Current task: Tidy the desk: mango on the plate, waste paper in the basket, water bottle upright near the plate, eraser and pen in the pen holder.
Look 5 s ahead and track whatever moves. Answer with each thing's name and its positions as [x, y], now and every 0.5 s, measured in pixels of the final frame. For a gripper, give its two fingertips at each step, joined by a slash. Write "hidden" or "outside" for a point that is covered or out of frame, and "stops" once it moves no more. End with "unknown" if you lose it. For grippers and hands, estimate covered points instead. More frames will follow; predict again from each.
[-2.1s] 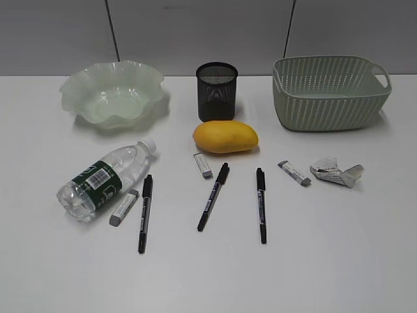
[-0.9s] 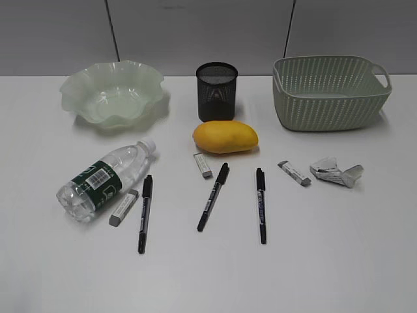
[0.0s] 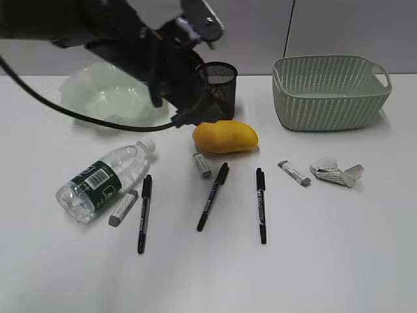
yellow mango: [225, 137] [225, 137] [228, 137] [221, 130] [177, 93] [134, 57] [115, 55] [116, 71] [119, 86] [122, 102] [123, 108]
robot's left gripper: [194, 86]/[210, 114] [221, 109]/[234, 135] [223, 118]/[235, 143] [221, 128]/[232, 152] [222, 77]/[239, 100] [113, 16]/[138, 29] [104, 58]/[127, 68] [87, 54]/[114, 62] outside outside outside

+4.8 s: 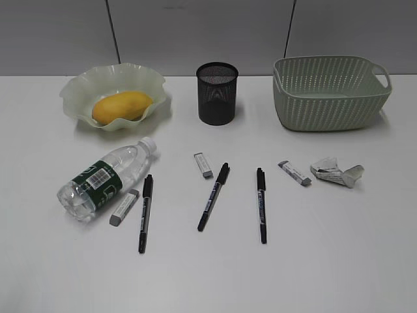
crumpled waste paper: [336, 173] [336, 173] [336, 173] [336, 173] [337, 153] [338, 53] hidden hidden hidden hidden hidden
robot's left gripper: outside outside outside outside outside outside outside outside outside outside [22, 129]/[57, 143]
robot's right gripper: outside outside outside [338, 161]/[370, 148] [342, 190]/[353, 183] [351, 51]/[352, 50] [322, 65]/[354, 56] [411, 128]/outside outside stops

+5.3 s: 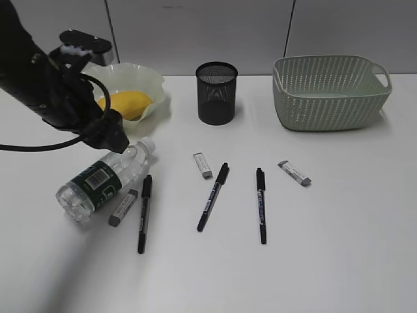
water bottle with green label: [106, 180] [105, 180] [103, 180] [102, 170] [102, 147] [101, 124] [83, 145] [71, 146] stops
robot's left gripper: [87, 131]/[117, 146] [105, 145]/[130, 159] [104, 135]/[129, 149] [110, 152]/[134, 166] [102, 161]/[121, 173] [99, 82]/[122, 91] [67, 127]/[92, 138] [49, 132]/[75, 140] [49, 126]/[79, 133] [41, 121]/[81, 131] outside

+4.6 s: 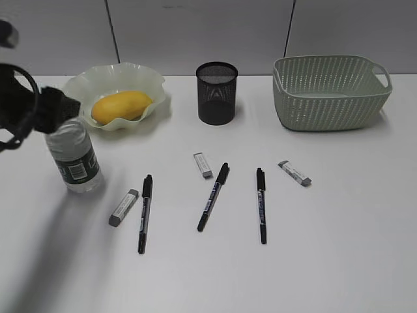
black marker pen: [262, 205] [262, 205] [262, 205] [262, 205] [262, 205] [262, 205] [268, 207] [259, 131] [236, 49] [217, 11] [216, 43]
robot's left gripper: [31, 101]/[74, 110] outside outside stops
robot's right gripper: outside outside outside outside [388, 205]/outside [266, 175]/[296, 175] [254, 195]/[279, 189] [254, 159]/[261, 157] [203, 7]/[210, 4] outside [203, 11]/[224, 7]

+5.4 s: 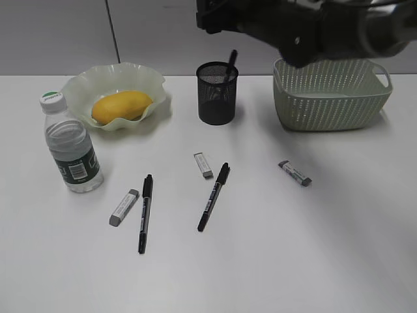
black marker pen: [225, 82] [223, 91] stops
black marker pen: [145, 213] [145, 213] [145, 213] [145, 213] [145, 213] [145, 213] [145, 213] [145, 214] [138, 212] [158, 146] [187, 59]
robot's left gripper: outside outside outside outside [22, 166]/[52, 165] [174, 156]/[200, 162] [154, 165]/[180, 172] [138, 183]/[163, 186] [144, 185]/[150, 186] [188, 77]/[194, 77] [197, 6]/[202, 6]
robot's right gripper: [203, 4]/outside [308, 104]/[342, 91] outside outside stops

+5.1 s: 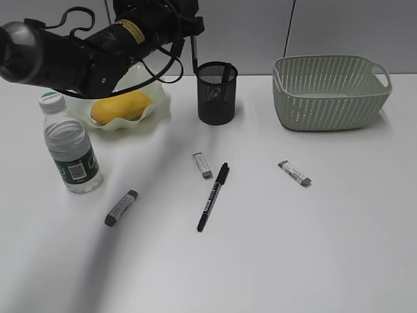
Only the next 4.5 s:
black marker pen: [194, 38] [202, 45] [214, 66] [225, 86] [221, 81] stops
robot's left gripper: [194, 4]/[200, 4] [202, 1]/[208, 2] [198, 7]/[214, 9] outside outside outside stops
robot's right gripper: outside outside outside outside outside outside outside [306, 86]/[336, 80] [226, 160]/[253, 161] [211, 183]/[238, 186]

